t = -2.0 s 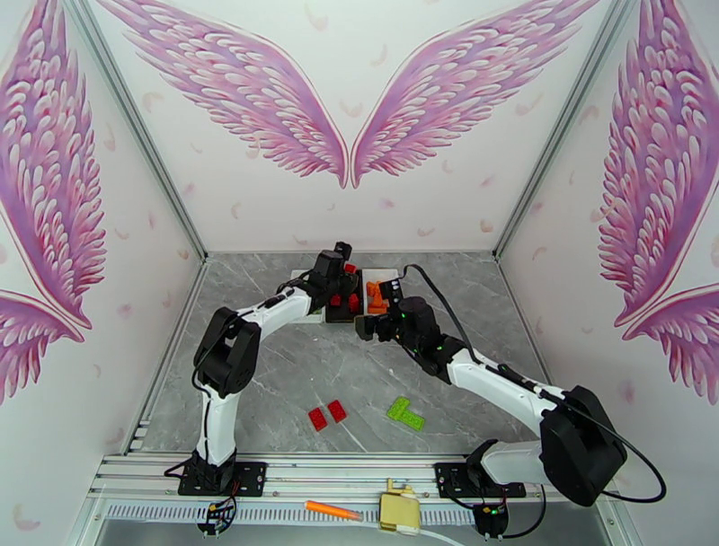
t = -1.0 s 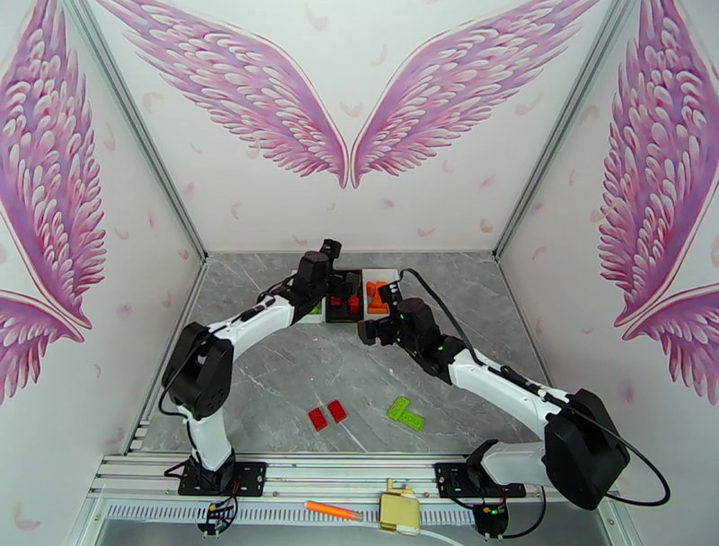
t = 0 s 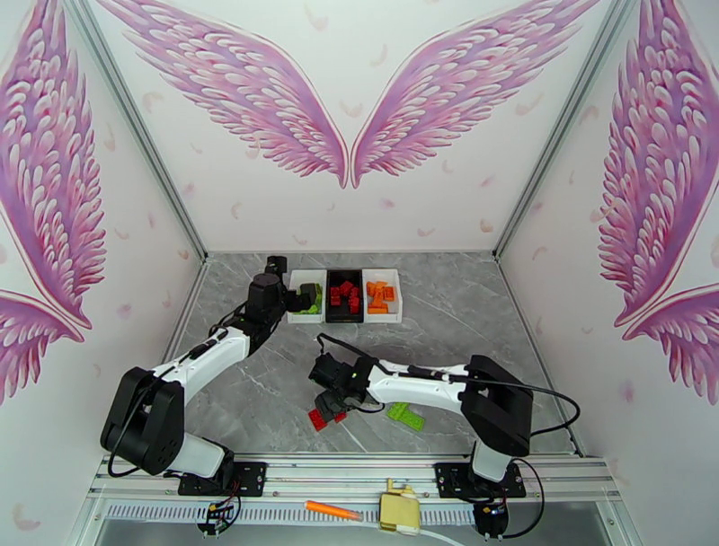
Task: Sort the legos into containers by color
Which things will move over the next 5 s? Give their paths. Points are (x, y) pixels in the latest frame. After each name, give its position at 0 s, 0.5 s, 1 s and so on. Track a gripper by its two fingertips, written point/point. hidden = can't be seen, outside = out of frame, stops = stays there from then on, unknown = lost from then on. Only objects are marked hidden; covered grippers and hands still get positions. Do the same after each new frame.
red lego brick: (337, 411) hidden hidden (355, 301) (352, 302) (349, 303) stops
left gripper: (293, 285)/(312, 286) (293, 285)/(312, 286) (290, 295)/(310, 295) (296, 315)/(318, 322) (300, 337)/(322, 346) (305, 360)/(326, 372) (309, 383)/(329, 398) (309, 408)/(326, 424) (312, 411)/(327, 429) (316, 410)/(327, 420) (307, 391)/(318, 397)
right gripper: (322, 415)/(340, 402) (329, 418)/(341, 409) (332, 401)/(343, 393) (350, 320)/(358, 312) (346, 301)/(356, 294) (338, 293)/(351, 286) (330, 285)/(346, 279) (334, 292)/(349, 284) stops

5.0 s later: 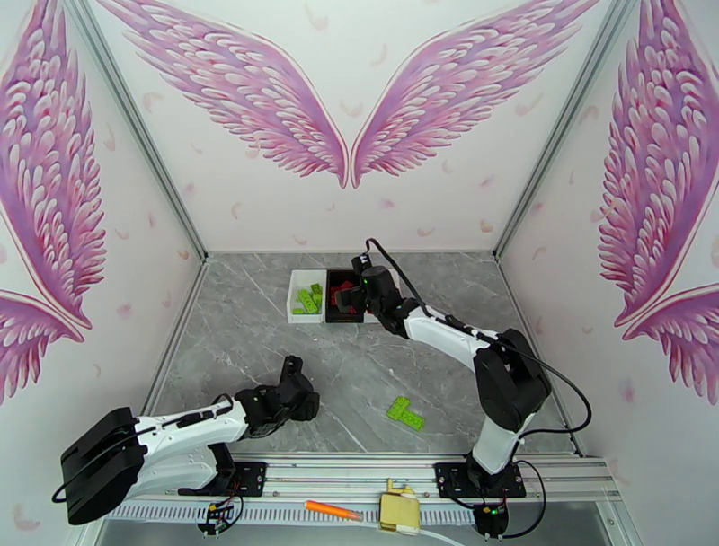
green lego brick: (398, 408) (398, 408) (398, 408) (398, 408) (398, 408) (398, 408) (398, 408) (398, 408) (398, 408) (400, 408) (388, 366)
left gripper: (307, 391)/(318, 397) (310, 380)/(321, 385) (313, 369)/(324, 374) (325, 322)/(336, 326) (341, 283)/(353, 286) (340, 274)/(356, 278) (331, 273)/(349, 276) (324, 278)/(342, 280) (324, 279)/(342, 281) (324, 280)/(342, 282) (325, 301)/(343, 308)
right gripper: (337, 295)/(353, 288) (342, 299)/(358, 291) (347, 303)/(364, 295) (363, 311)/(381, 304) (375, 322)/(394, 317) (384, 329)/(402, 324) (393, 366)/(410, 364) (396, 391)/(415, 395) (395, 397)/(413, 405) (395, 399)/(409, 406) (384, 357)/(397, 364)

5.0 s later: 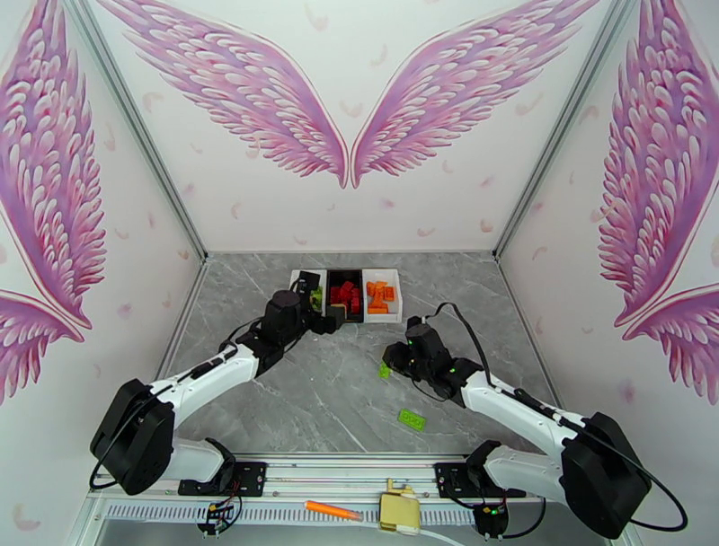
green lego brick: (388, 366) (377, 345) (375, 343) (374, 342) (351, 321) (322, 296) (312, 294) stops
left gripper: (325, 301)/(343, 308) (352, 333)/(372, 346) (364, 339)/(377, 352) (368, 340)/(376, 351) (346, 321)/(354, 329) (317, 297)/(328, 301) (303, 281)/(318, 285) (294, 272)/(315, 274) (283, 269)/(304, 270) (273, 269)/(293, 270) (273, 269)/(293, 271)
right gripper: (384, 357)/(397, 364) (376, 334)/(386, 344) (375, 330)/(384, 342) (375, 330)/(384, 342) (362, 331)/(373, 339) (346, 331)/(359, 337) (349, 333)/(363, 331) (360, 358)/(376, 348) (368, 406)/(384, 389) (392, 433)/(404, 406) (401, 434)/(413, 405)

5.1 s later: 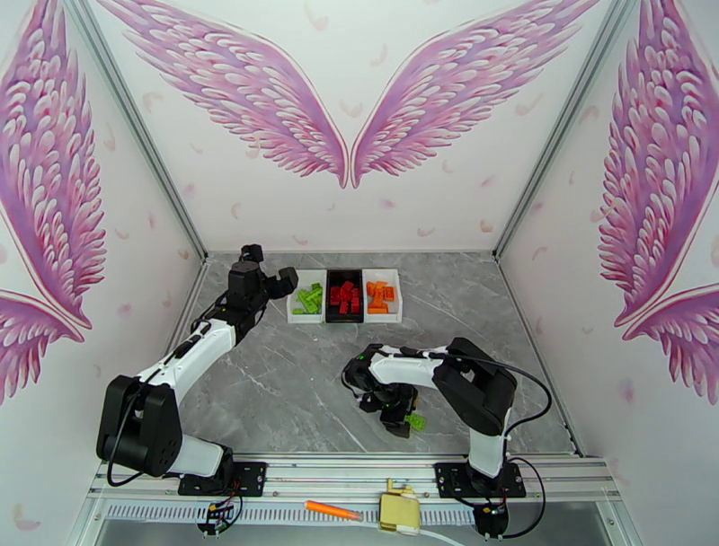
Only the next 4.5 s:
green lego brick: (412, 420) (413, 417) (395, 395) (356, 343) (327, 300) (316, 295) stops
left gripper: (273, 270)/(293, 271) (273, 270)/(293, 271) (270, 276)/(291, 276) (266, 294)/(288, 295) (268, 311)/(291, 314) (267, 313)/(290, 317) (250, 315)/(281, 318) (227, 317)/(268, 318) (211, 322)/(256, 319) (209, 321)/(253, 315)
right gripper: (403, 435)/(415, 404) (406, 426)/(415, 406) (388, 401)/(397, 387) (350, 350)/(359, 338) (323, 306)/(331, 293) (308, 287)/(322, 278) (343, 295)/(369, 289) (395, 311)/(436, 308) (425, 325)/(472, 323) (428, 320)/(473, 322)

